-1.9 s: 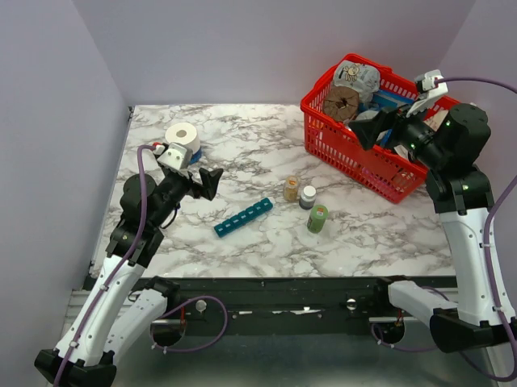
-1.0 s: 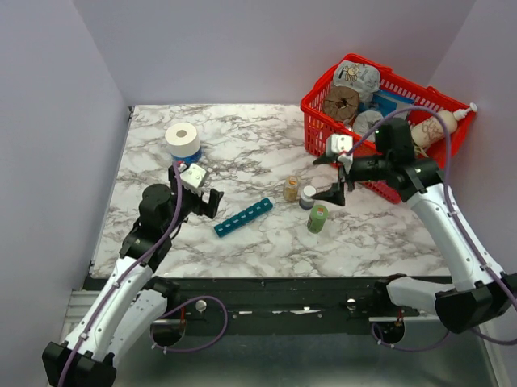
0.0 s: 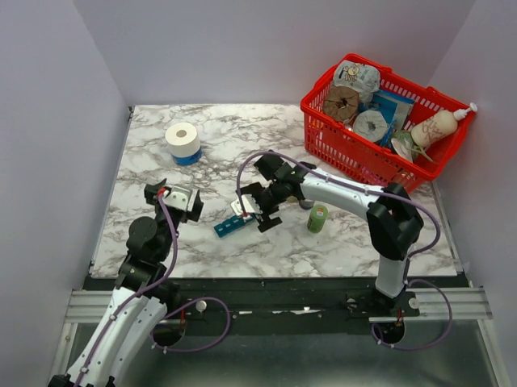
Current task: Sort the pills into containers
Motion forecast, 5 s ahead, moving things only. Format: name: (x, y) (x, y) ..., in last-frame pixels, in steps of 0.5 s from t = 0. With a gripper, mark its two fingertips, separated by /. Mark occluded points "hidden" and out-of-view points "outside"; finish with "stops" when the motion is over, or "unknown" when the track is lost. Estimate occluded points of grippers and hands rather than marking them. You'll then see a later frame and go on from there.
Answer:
robot's left gripper: (167, 179)/(198, 189) (160, 180)/(191, 188) (162, 180)/(193, 188) (181, 184)/(210, 194) (213, 198)/(230, 224) (232, 208)/(240, 235) (228, 200)/(238, 227) (231, 208)/(236, 223) (230, 204)/(238, 226) (231, 210)/(236, 223) (232, 213)/(237, 226)
robot's right gripper: (260, 227)/(245, 203) (258, 223)/(246, 202) (254, 217)/(248, 207) (256, 216)/(251, 205) (256, 206)/(251, 194) (257, 208)/(252, 196) (259, 212)/(253, 200) (258, 213)/(252, 201) (257, 214)/(252, 201) (258, 213)/(252, 201) (256, 222)/(249, 205)

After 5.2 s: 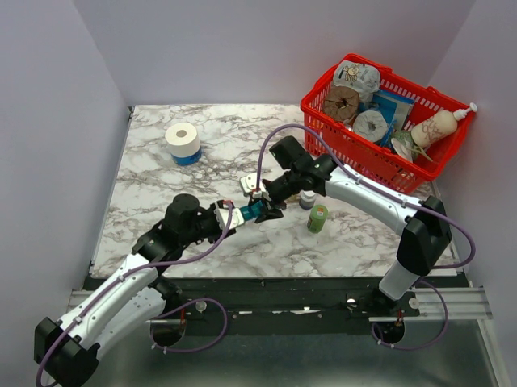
robot's right gripper: (255, 223)/(249, 206) (255, 222)/(248, 203) (255, 218)/(249, 205) (258, 222)/(251, 211) (256, 207)/(250, 193) (259, 210)/(251, 190) (262, 228)/(252, 207) (257, 218)/(251, 199) (250, 205)/(248, 193) (253, 205)/(249, 185) (268, 201)/(266, 182)

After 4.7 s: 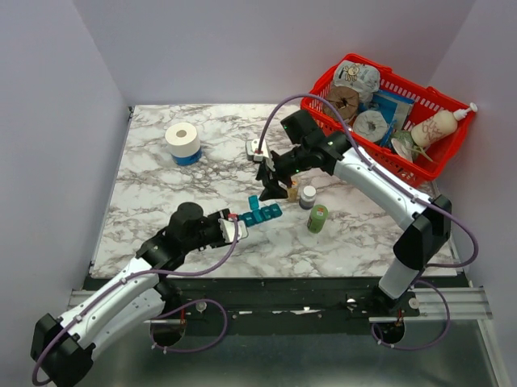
robot's left gripper: (236, 217)/(240, 230) (238, 222)/(242, 234) (236, 220)/(241, 237) (231, 208)/(241, 230) (196, 189)/(221, 206) (189, 189)/(215, 204) (176, 186)/(204, 195) (192, 174)/(216, 182) (198, 180)/(222, 190) stops
robot's right gripper: (260, 199)/(257, 179) (270, 202)/(269, 184) (268, 207)/(269, 192) (267, 207)/(267, 206) (265, 216)/(265, 216) (264, 219)/(264, 219) (261, 205)/(261, 202) (282, 193)/(282, 163) (305, 216)/(306, 187) (313, 222)/(320, 197) (314, 222)/(320, 202)

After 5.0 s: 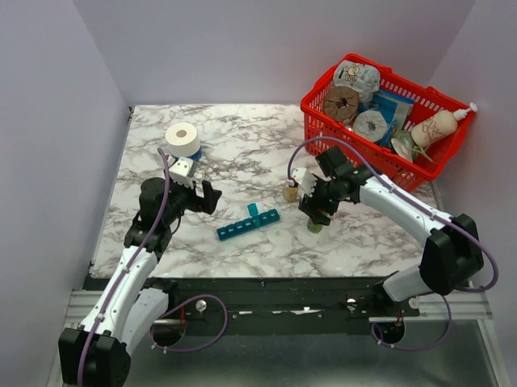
green pill bottle: (317, 219) (307, 217) (299, 213) (292, 207) (292, 215) (284, 216) (277, 214) (274, 211) (274, 212) (270, 210) (266, 208)
robot's left gripper: (197, 181)/(221, 190) (228, 191)/(246, 209) (281, 209)/(291, 238) (287, 202)/(295, 219) (290, 213)/(294, 230) (283, 216)/(287, 232) (274, 208)/(280, 224) (273, 206)/(280, 222) (273, 202)/(279, 220) (266, 204)/(272, 221) (263, 204)/(270, 220)
robot's right gripper: (314, 222)/(320, 203) (313, 222)/(317, 209) (297, 214)/(298, 200) (291, 211)/(292, 198) (299, 222)/(293, 205) (294, 218)/(287, 187) (284, 218)/(288, 202) (282, 210)/(283, 203) (285, 212)/(278, 193) (279, 211)/(279, 189) (271, 206)/(276, 194)

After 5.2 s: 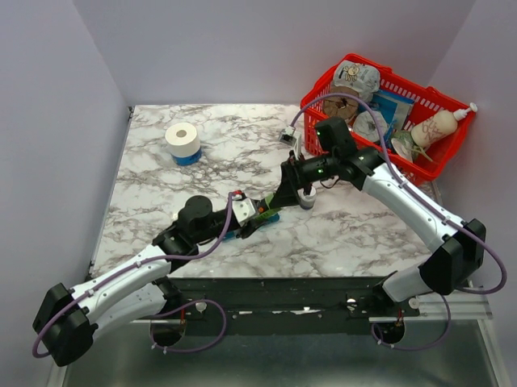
robot's right gripper: (269, 205)/(277, 194) (270, 202)/(273, 198) (275, 213)/(271, 198) (275, 220)/(270, 191) (267, 207)/(271, 194) (264, 202)/(271, 191) (265, 201)/(268, 196) (272, 206)/(269, 193) (277, 213)/(268, 184) (269, 216)/(271, 202) (267, 206)/(268, 201)

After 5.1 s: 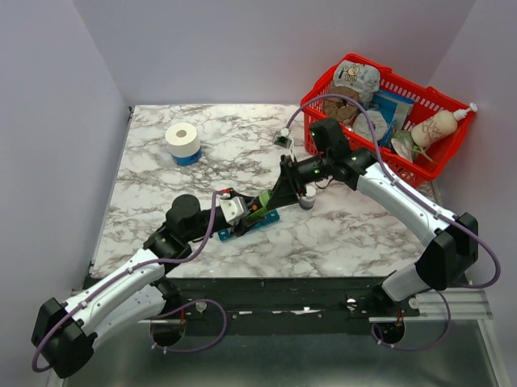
robot's left gripper: (259, 201)/(266, 217) (262, 201)/(268, 218) (265, 202)/(271, 218) (262, 205)/(267, 222) (258, 205)/(264, 221) (256, 203)/(263, 218) (255, 202)/(262, 218) (249, 194)/(258, 210) (250, 195)/(258, 211) (255, 199)/(262, 216) (258, 203)/(264, 220)
robot's right gripper: (267, 206)/(268, 200) (277, 210)/(268, 193) (281, 208)/(270, 193) (277, 211)/(268, 180) (266, 210)/(267, 187) (258, 199)/(270, 194) (258, 199)/(265, 197) (254, 195)/(253, 185) (262, 202)/(252, 186) (268, 208)/(256, 191) (270, 212)/(258, 196)

